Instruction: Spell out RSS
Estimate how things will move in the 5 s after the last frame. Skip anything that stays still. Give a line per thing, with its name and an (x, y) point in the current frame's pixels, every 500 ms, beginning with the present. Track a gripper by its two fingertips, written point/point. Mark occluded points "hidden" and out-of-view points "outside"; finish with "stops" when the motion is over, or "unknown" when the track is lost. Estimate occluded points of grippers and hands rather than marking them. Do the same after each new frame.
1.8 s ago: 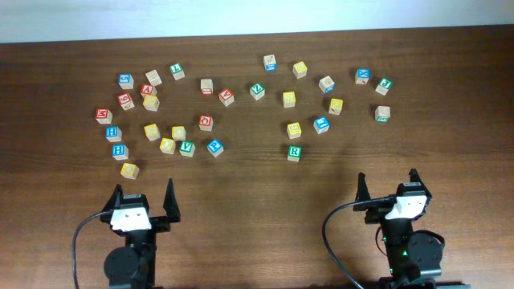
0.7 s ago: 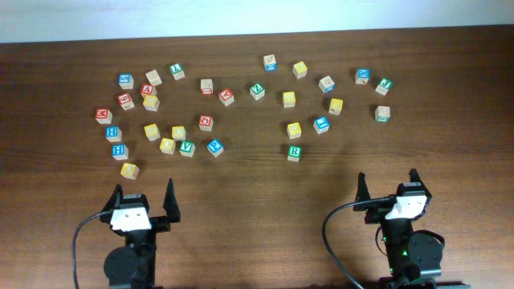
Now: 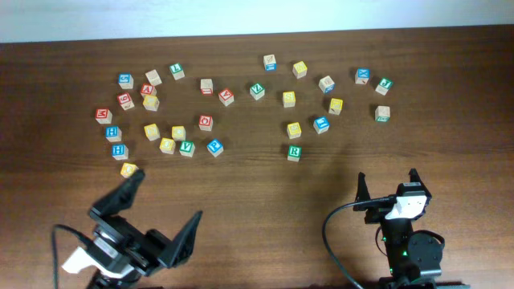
green R letter block: (294, 153) (294, 153) (294, 153) (294, 153) hidden hidden hidden hidden (255, 189) (255, 189) (254, 182)
robot's left gripper: (144, 171)/(195, 206) (141, 172)/(186, 172) (183, 176)/(227, 175) (149, 150)/(190, 140) (244, 142)/(282, 145) (282, 145)/(308, 151) (286, 150)/(298, 153) (284, 152)/(293, 155) (234, 178)/(253, 179) (241, 190)/(258, 192) (250, 181)/(258, 180)

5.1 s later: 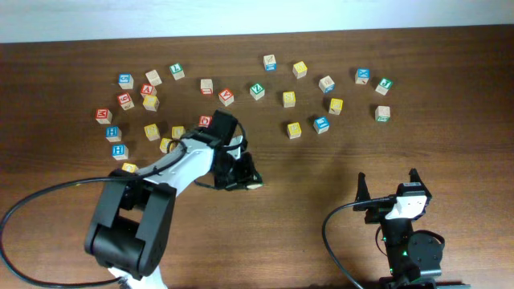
green R letter block: (254, 182) (242, 186) (269, 182) (276, 182) hidden (277, 185) (278, 185) (276, 183) (271, 177) (271, 177) hidden
robot's left gripper: (250, 185)/(258, 182) (235, 192)/(238, 191) (273, 181)/(276, 180) (263, 188)/(275, 186) (270, 174)/(270, 174) (269, 173)/(269, 173) (269, 168)/(269, 168) (271, 181)/(271, 181) (262, 174)/(262, 174) (236, 158)/(254, 161) (258, 172)/(278, 179)

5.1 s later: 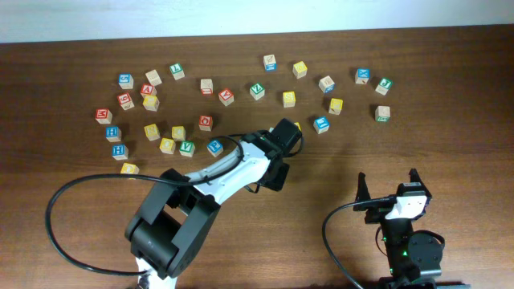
green R letter block: hidden (259, 185) (232, 182) stops
yellow S letter block: (152, 132) (152, 132) (152, 132) (152, 132) (152, 132) (152, 132) (152, 132) (152, 132) (153, 128) (153, 118) (253, 175)
robot's left gripper: (259, 176)/(275, 182) (256, 182)/(263, 184) (228, 182)/(235, 181) (228, 183)/(240, 182) (211, 134)/(227, 132) (124, 137)/(160, 120) (142, 136)/(177, 125) (139, 126)/(160, 119) (149, 130)/(160, 127) (155, 132)/(162, 129) (255, 166)/(263, 165)

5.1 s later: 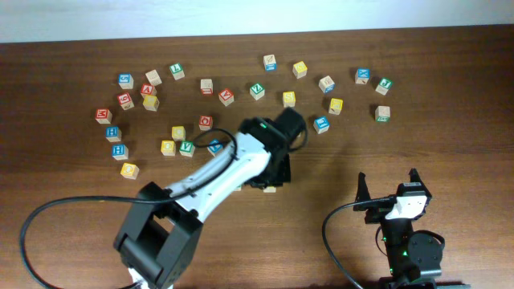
yellow S letter block: (270, 185) hidden (259, 185) stops
robot's left gripper: (262, 178)/(270, 178) (255, 180)/(264, 180) (254, 182)/(263, 182) (253, 182)/(262, 182) (250, 181)/(260, 181) (248, 174)/(262, 173) (151, 143)/(187, 125) (132, 154)/(168, 134) stops
robot's right gripper: (362, 174)/(405, 172) (362, 174)/(405, 172) (362, 174)/(405, 172) (362, 174)/(405, 172) (362, 174)/(405, 172) (362, 174)/(405, 172) (362, 174)/(405, 172) (319, 229)/(332, 192) (304, 74)/(337, 56) (280, 89)/(305, 87) (275, 98)/(297, 96)

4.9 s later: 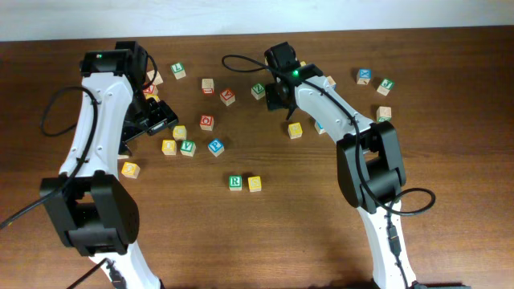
robot's left gripper: (132, 154)/(168, 133) (132, 154)/(168, 133) (132, 154)/(168, 133) (132, 154)/(168, 133) (132, 154)/(168, 133) (132, 154)/(168, 133) (132, 154)/(168, 133) (132, 154)/(168, 133) (185, 163)/(214, 156) (176, 175)/(213, 170) (206, 174)/(206, 174)
robot's right gripper: (274, 99)/(297, 96) (281, 101)/(291, 99) (306, 117)/(314, 116) (277, 185)/(284, 185) (272, 187)/(283, 186) (265, 177)/(281, 176) (338, 147)/(389, 150) (355, 136)/(402, 144) (352, 152)/(387, 158) (338, 146)/(382, 154) (307, 174)/(307, 174)

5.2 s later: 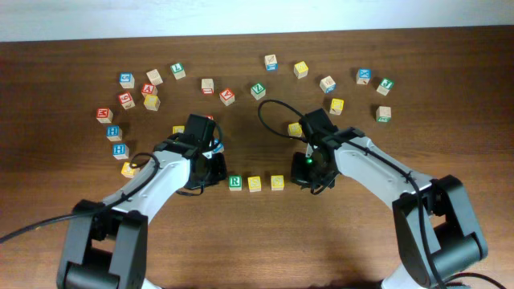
green R letter block: (234, 183) (237, 183) (243, 184) (249, 188) (252, 189) (251, 189) stops
yellow S letter block: (255, 184) (255, 184) (255, 184) (261, 187) (264, 189) (263, 189) stops
robot's left gripper: (215, 178)/(215, 178) (228, 184)/(228, 184) (233, 185)/(233, 185) (239, 189)/(239, 189) (242, 190)/(242, 190) (241, 193)/(241, 193) (229, 191)/(229, 191) (215, 190)/(217, 189) (215, 190)/(218, 189) (215, 190)/(217, 189) (235, 189)/(235, 189)
robot's right gripper: (298, 182)/(299, 182) (280, 185)/(280, 186) (277, 184)/(277, 184) (282, 187)/(282, 187) (287, 190)/(287, 190) (283, 187)/(284, 187) (288, 164)/(288, 164) (272, 176)/(272, 176) (270, 177)/(270, 177) (274, 173)/(274, 173) (281, 188)/(281, 188)

